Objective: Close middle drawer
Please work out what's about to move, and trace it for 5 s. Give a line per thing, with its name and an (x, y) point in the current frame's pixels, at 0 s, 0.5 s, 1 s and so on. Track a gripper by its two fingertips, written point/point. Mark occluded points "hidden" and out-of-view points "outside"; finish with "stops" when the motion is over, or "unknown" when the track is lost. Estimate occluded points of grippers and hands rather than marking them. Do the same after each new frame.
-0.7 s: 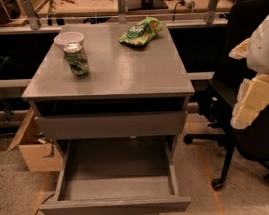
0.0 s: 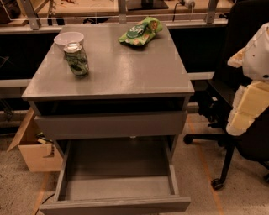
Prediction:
gray wooden drawer: (116, 176) (116, 176) (116, 176) (116, 176) (116, 176) (116, 176) (116, 176) (116, 176) (116, 176) (116, 174) (116, 170)
robot gripper with yellow fingers: (229, 131)/(235, 134) (206, 164)/(212, 168) (183, 197)/(188, 201) (183, 203)/(189, 207) (176, 209)/(182, 213) (164, 213)/(169, 213) (157, 213)/(162, 213) (153, 213)/(158, 213) (149, 213)/(154, 213) (149, 213)/(153, 213) (148, 207)/(152, 211)

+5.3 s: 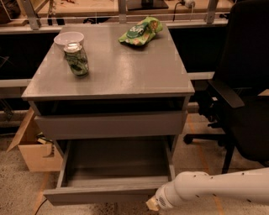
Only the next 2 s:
gray wooden drawer: (116, 167) (116, 165) (116, 157) (116, 149) (116, 139)
robot gripper with yellow fingers: (147, 203)/(151, 207) (147, 198)/(151, 203) (144, 187)/(148, 192) (141, 174)/(144, 179) (138, 156)/(140, 160)

